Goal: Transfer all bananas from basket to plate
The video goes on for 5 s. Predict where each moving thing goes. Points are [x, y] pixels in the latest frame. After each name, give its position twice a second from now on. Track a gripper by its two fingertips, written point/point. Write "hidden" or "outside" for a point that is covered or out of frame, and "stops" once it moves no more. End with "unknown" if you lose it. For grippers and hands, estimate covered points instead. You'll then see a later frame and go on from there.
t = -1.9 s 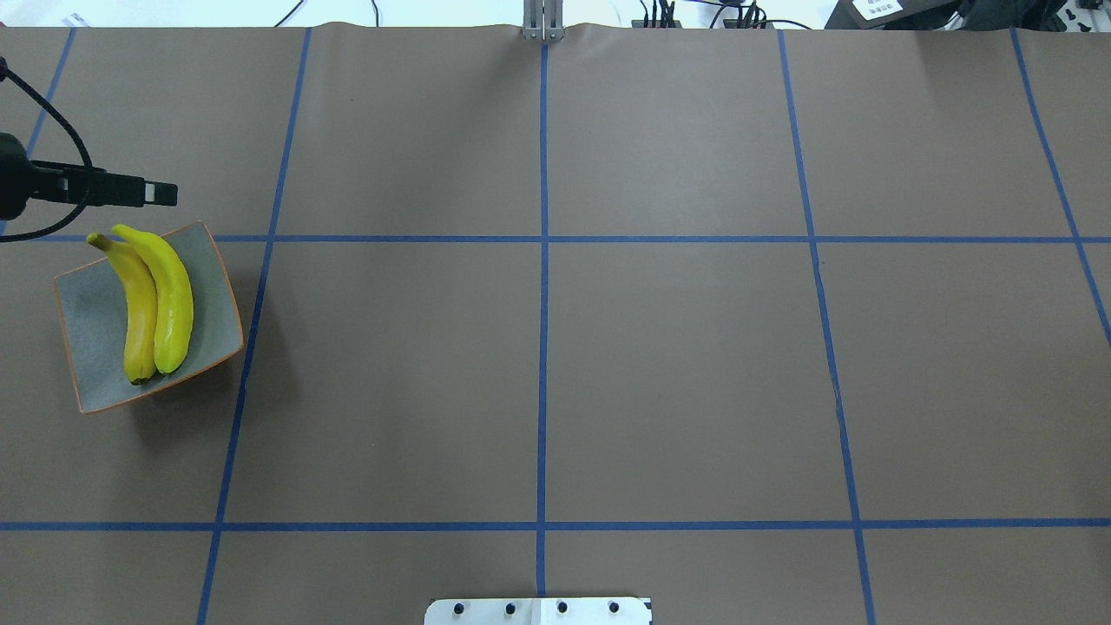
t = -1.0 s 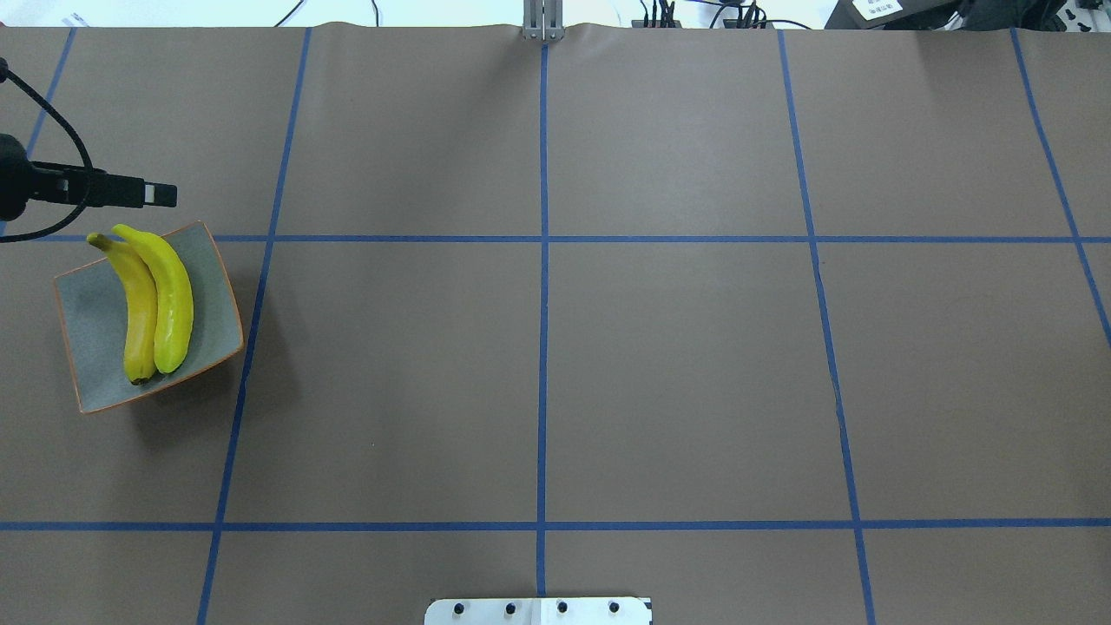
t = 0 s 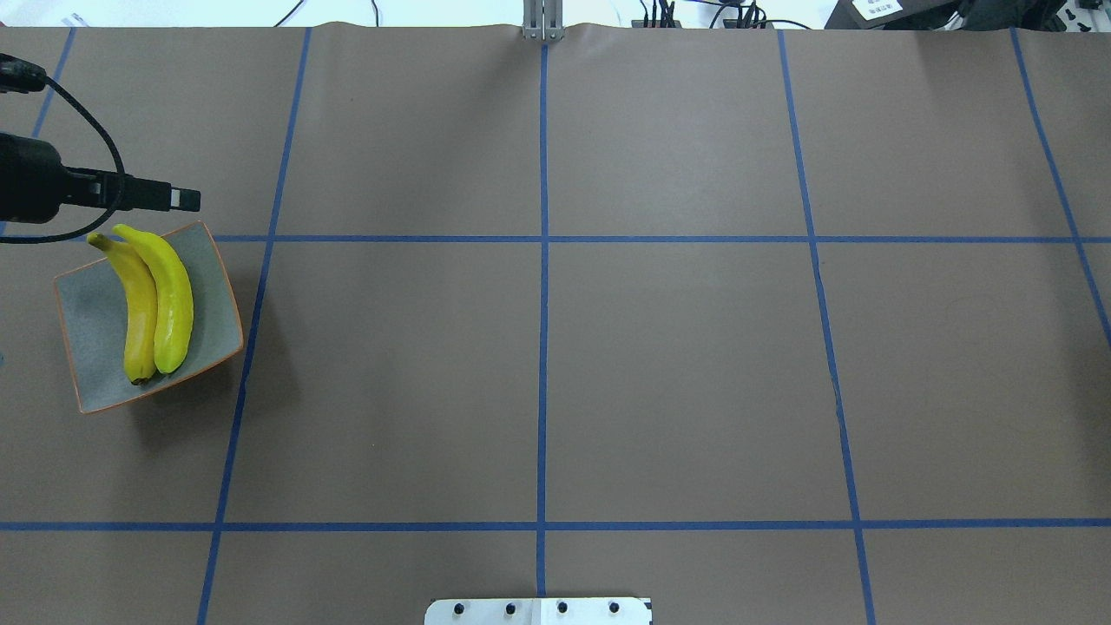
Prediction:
yellow banana: hidden [1109, 139] [943, 117] [759, 133] [605, 171] [527, 207] [489, 220] [476, 236] [435, 255] [330, 279] [229, 284]
robot's left gripper: [149, 194]/[198, 201] [191, 181]/[240, 185] [351, 193]/[400, 190] [440, 213]/[490, 207] [462, 235]/[509, 232] [465, 239]/[511, 237] [470, 244]/[512, 242] [488, 249]/[506, 249] [443, 272]/[461, 271] [327, 295]/[343, 296] [227, 298]/[245, 304]
robot's right gripper: outside outside [932, 74]/[959, 87] [752, 89]/[778, 106] [603, 128]/[631, 145] [524, 167]/[554, 183] [492, 177]/[524, 193] [483, 167]/[530, 189] [510, 147]/[586, 182] [636, 149]/[706, 173] [780, 149]/[851, 157]

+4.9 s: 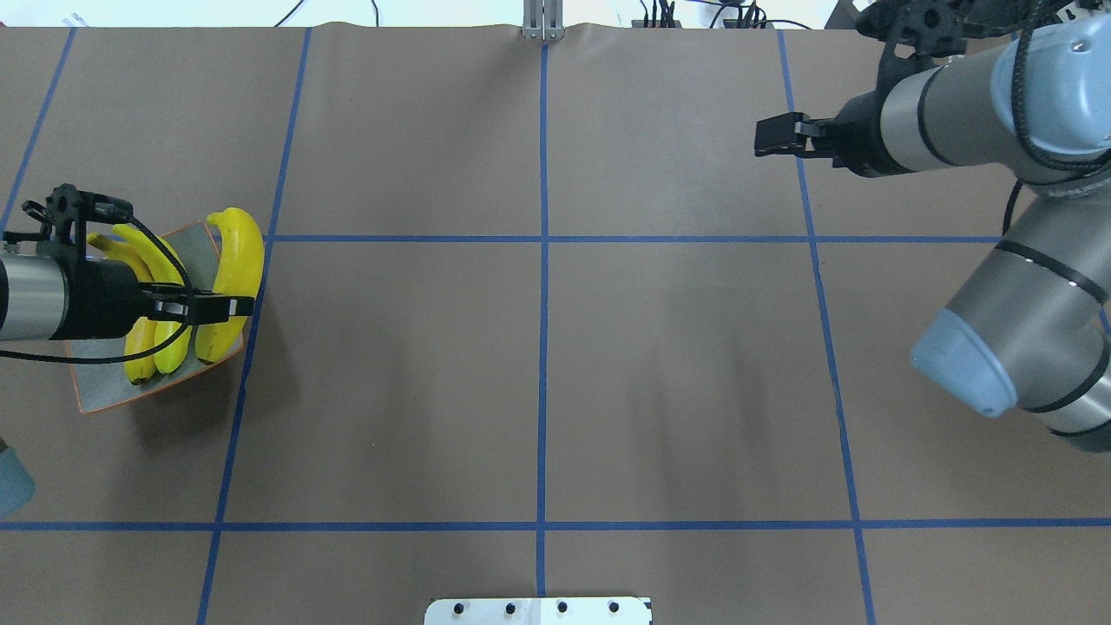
yellow banana: [234, 285] [193, 283] [193, 295] stops
robot's left gripper: [236, 299]/[254, 304] [180, 296]/[201, 304] [143, 281]/[187, 302] [152, 270]/[208, 303] [177, 259]/[232, 293] [183, 257]/[238, 290] stops
robot's right gripper: [763, 148]/[834, 158] [909, 156]/[981, 150] [996, 147]/[1069, 135] outside outside outside outside outside outside outside outside

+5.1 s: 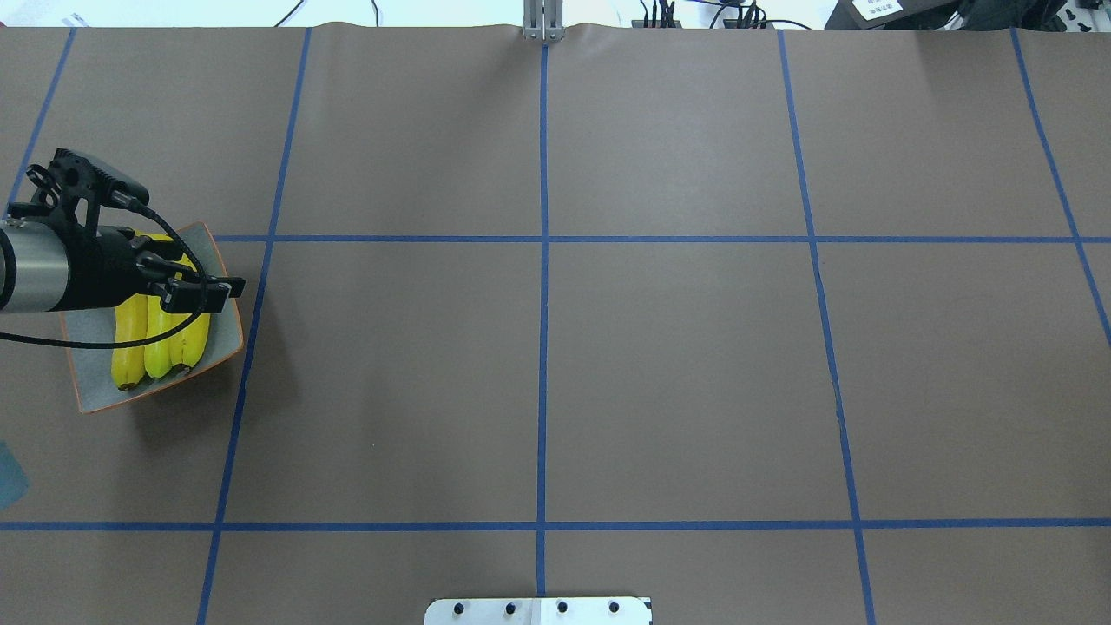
large curved yellow banana: hidden hidden hidden [1109, 139] [1023, 116] [846, 88] [711, 114] [655, 127] [628, 128] [608, 134] [595, 146]
robot's left gripper: [185, 251]/[240, 285] [186, 253]/[241, 287] [194, 251]/[249, 285] [263, 224]/[318, 247] [385, 219]/[443, 223] [477, 208]/[538, 190] [494, 188]/[554, 160] [501, 197]/[559, 171] [527, 236]/[584, 215] [545, 260]/[599, 244] [556, 265]/[603, 252]
robot's right gripper: outside outside outside outside [1017, 135]/[1043, 138] [826, 100]/[854, 111] [677, 139]/[707, 153] [622, 166]/[652, 182] [601, 160]/[629, 178] [589, 162]/[615, 181] [568, 181]/[594, 199]

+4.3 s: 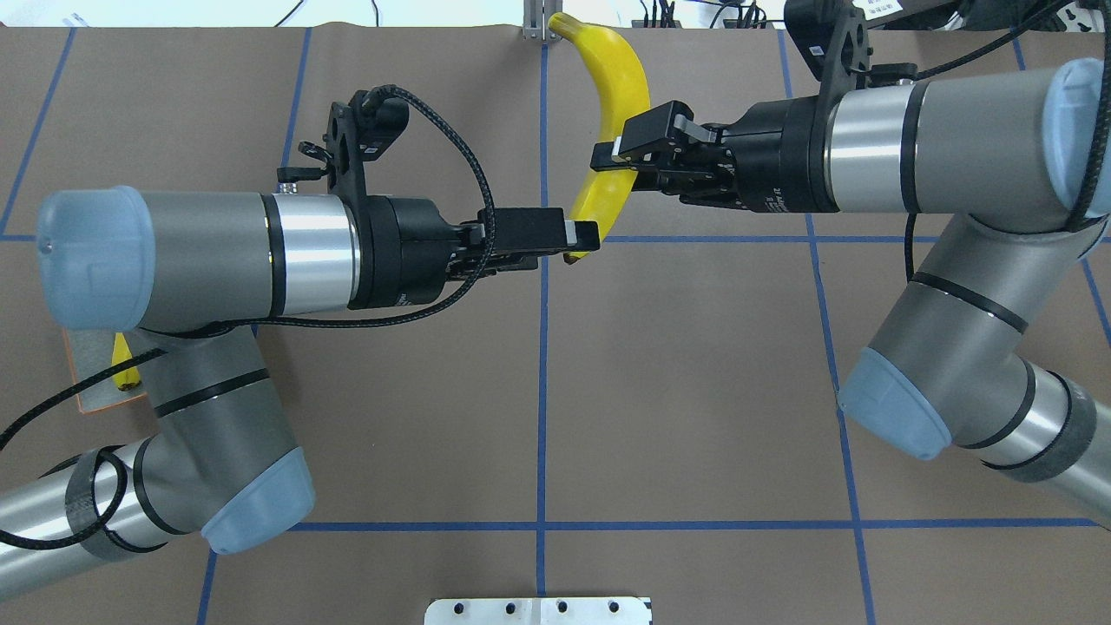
large curved yellow banana: [614, 128] [601, 140] [588, 151] [575, 163] [518, 197] [461, 231] [390, 266] [299, 292] [250, 299] [217, 301] [200, 297]
robot's left gripper: [537, 253]/[594, 235] [553, 264]/[602, 250] [561, 265]/[604, 254] [572, 267]/[596, 260] [565, 269]/[587, 264] [499, 308]/[519, 304] [383, 345]/[402, 341] [299, 365]/[319, 357] [254, 368]/[276, 356] [212, 375]/[234, 364] [208, 367]/[230, 357]
robot's right gripper: [593, 159]/[621, 177] [579, 171]/[606, 189] [560, 190]/[586, 207] [557, 193]/[582, 210] [554, 173]/[605, 203] [608, 127]/[661, 162] [705, 104]/[763, 135] [830, 97]/[891, 112] [950, 100]/[1011, 102] [965, 99]/[1025, 101] [969, 95]/[1030, 98]

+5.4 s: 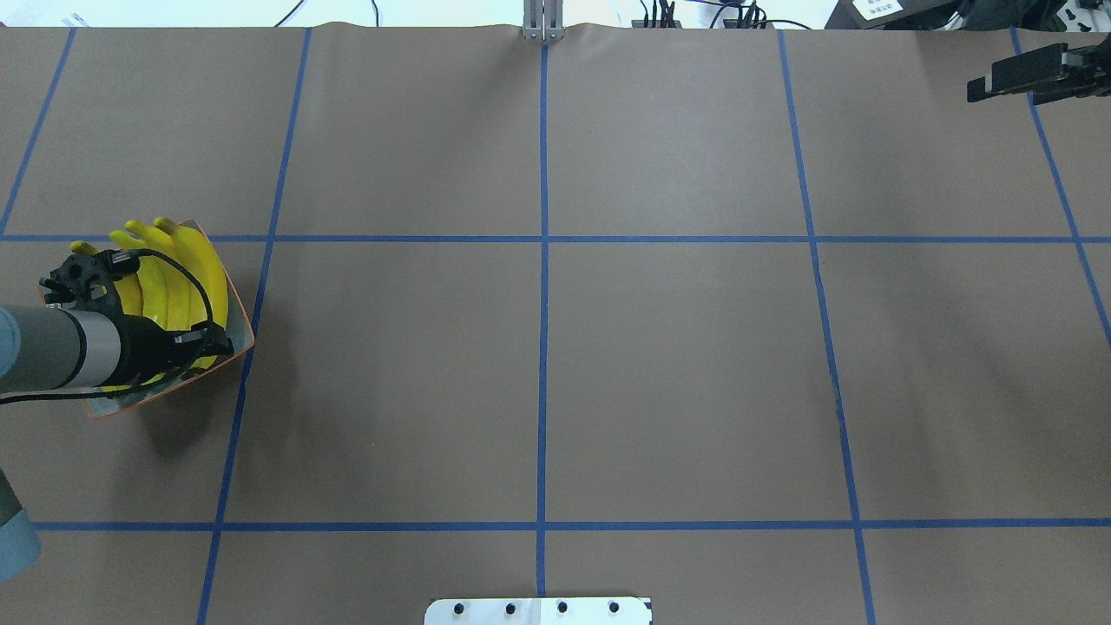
yellow banana: [177, 295] [164, 294] [154, 293] stops
large curved yellow banana: [207, 288] [188, 279] [184, 292] stops
slender yellow banana: [125, 312] [109, 312] [94, 311] stops
greenish yellow banana: [151, 304] [138, 305] [127, 307] stops
robot's left gripper: [207, 353]/[230, 345] [186, 342]/[209, 336] [160, 341]/[205, 332] [129, 312]/[187, 298] [43, 238]/[110, 243] outside outside outside outside outside outside
robot's right gripper: [970, 93]/[1032, 95] [970, 91]/[1031, 94] [971, 92]/[1032, 94] [993, 83]/[1053, 88] [1090, 88]/outside outside outside outside outside outside outside

